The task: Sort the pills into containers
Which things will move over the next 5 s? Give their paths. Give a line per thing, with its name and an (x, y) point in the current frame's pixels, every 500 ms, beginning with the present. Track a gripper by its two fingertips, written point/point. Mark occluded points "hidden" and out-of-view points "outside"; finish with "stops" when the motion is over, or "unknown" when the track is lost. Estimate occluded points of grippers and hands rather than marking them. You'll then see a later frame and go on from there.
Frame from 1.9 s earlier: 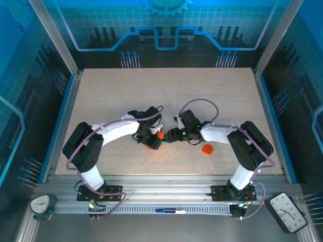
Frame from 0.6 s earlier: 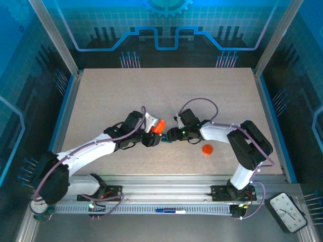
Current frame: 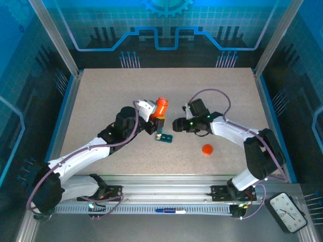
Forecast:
orange pill bottle: (160, 108) (167, 89) (168, 77) (170, 79) (171, 82) (171, 85) (173, 89) (179, 97) (181, 100) (181, 101) (182, 102)
orange bottle cap: (207, 150) (207, 150) (207, 150) (207, 150) (208, 150) (202, 130) (198, 96) (196, 88) (192, 91) (189, 93) (188, 95)
robot's left gripper: (157, 112)/(164, 118) (170, 90)/(177, 97) (168, 77)/(175, 82) (170, 79)/(176, 85) (171, 82)/(176, 88) (171, 84)/(176, 90) (173, 89)/(177, 95) (179, 97)/(183, 104) (180, 99)/(184, 107) (181, 101)/(184, 108) (181, 102)/(184, 110)
robot's right gripper: (175, 128)/(185, 128) (196, 132)/(208, 133) (202, 146)/(215, 147) (201, 149)/(214, 149) (203, 149)/(213, 149) (197, 135)/(205, 135) (195, 92)/(202, 93) (191, 85)/(197, 87) (188, 89)/(194, 90) (183, 94)/(189, 95) (182, 96)/(189, 96)

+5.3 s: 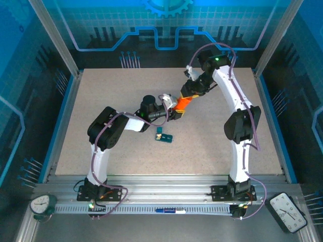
orange pill bottle: (182, 103) (182, 105) (181, 108) (181, 107) (182, 104) (181, 100) (181, 95) stops
orange bottle cap: (188, 96) (187, 98) (185, 100) (184, 100) (185, 97) (184, 92) (183, 87) (183, 86) (184, 86) (184, 86) (185, 83)
robot's left gripper: (181, 103)/(184, 111) (181, 106)/(184, 113) (180, 109)/(183, 116) (180, 109)/(183, 116) (182, 105)/(185, 112) (182, 102)/(185, 110) (183, 97)/(186, 104) stops
robot's right gripper: (182, 98)/(188, 97) (181, 100)/(187, 99) (179, 103)/(186, 103) (178, 102)/(186, 102) (175, 94)/(185, 95) (184, 79)/(194, 82) (187, 86)/(197, 87) (182, 85)/(193, 82) (178, 85)/(189, 82) (180, 87)/(186, 84) (180, 81)/(187, 78)

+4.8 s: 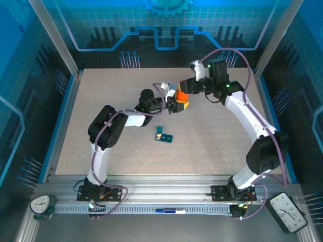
orange pill bottle: (182, 94) (183, 95) (183, 96) (183, 97) (183, 98) (183, 99) (183, 100) stops
orange bottle cap: (184, 85) (185, 79) (185, 87) (186, 88) (186, 89) (186, 90) (185, 91) (184, 93) stops
robot's left gripper: (185, 97)/(188, 103) (185, 97)/(187, 104) (185, 98)/(187, 105) (186, 99)/(188, 106) (186, 99)/(188, 106) (186, 101)/(188, 107) (186, 102)/(188, 108) (185, 103)/(187, 109) stops
robot's right gripper: (180, 85)/(186, 83) (180, 80)/(186, 78) (180, 87)/(186, 84) (182, 88)/(188, 86) (182, 89)/(187, 87) (182, 91)/(188, 89) (181, 91)/(187, 89) (180, 92)/(187, 92) stops

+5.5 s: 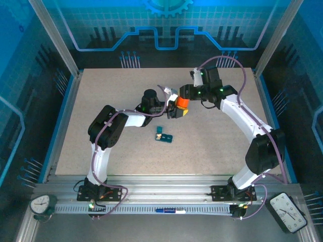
robot's right gripper: (181, 93)/(188, 93) (180, 96)/(192, 96) (189, 84)/(202, 85) (186, 85)/(198, 82) (180, 92)/(191, 88) (180, 93)/(189, 90) (182, 94)/(187, 92) (184, 96)/(190, 94) (186, 95)/(191, 94) (188, 94)/(194, 93) (188, 92)/(199, 91)

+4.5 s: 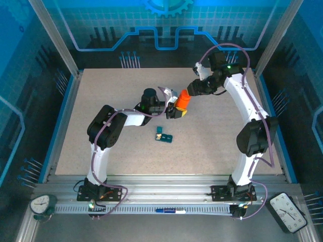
robot's right gripper: (188, 94)/(194, 93) (189, 92)/(199, 91) (184, 95)/(195, 89) (181, 94)/(191, 89) (182, 93)/(189, 89) (181, 93)/(190, 89) (184, 86)/(196, 83) (182, 90)/(193, 88) (182, 92)/(191, 90) (183, 92)/(188, 90) (182, 94)/(188, 91)

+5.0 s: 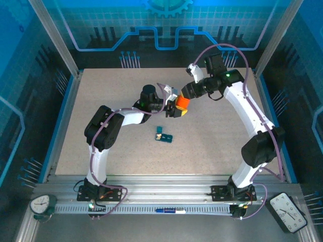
robot's left gripper: (186, 104)/(186, 111) (185, 106)/(186, 112) (184, 106)/(185, 112) (184, 106)/(185, 112) (183, 107)/(184, 113) (183, 108)/(184, 114) (185, 109)/(186, 115) (185, 110)/(185, 116) (184, 109)/(185, 115) (183, 110)/(184, 117) (184, 107)/(185, 114)
robot's right gripper: (182, 94)/(188, 91) (182, 95)/(188, 93) (182, 94)/(188, 93) (181, 94)/(187, 94) (178, 96)/(185, 95) (179, 96)/(186, 95) (183, 98)/(189, 97) (183, 98)/(189, 98) (183, 98)/(189, 98) (184, 98)/(187, 99) (187, 94)/(195, 98)

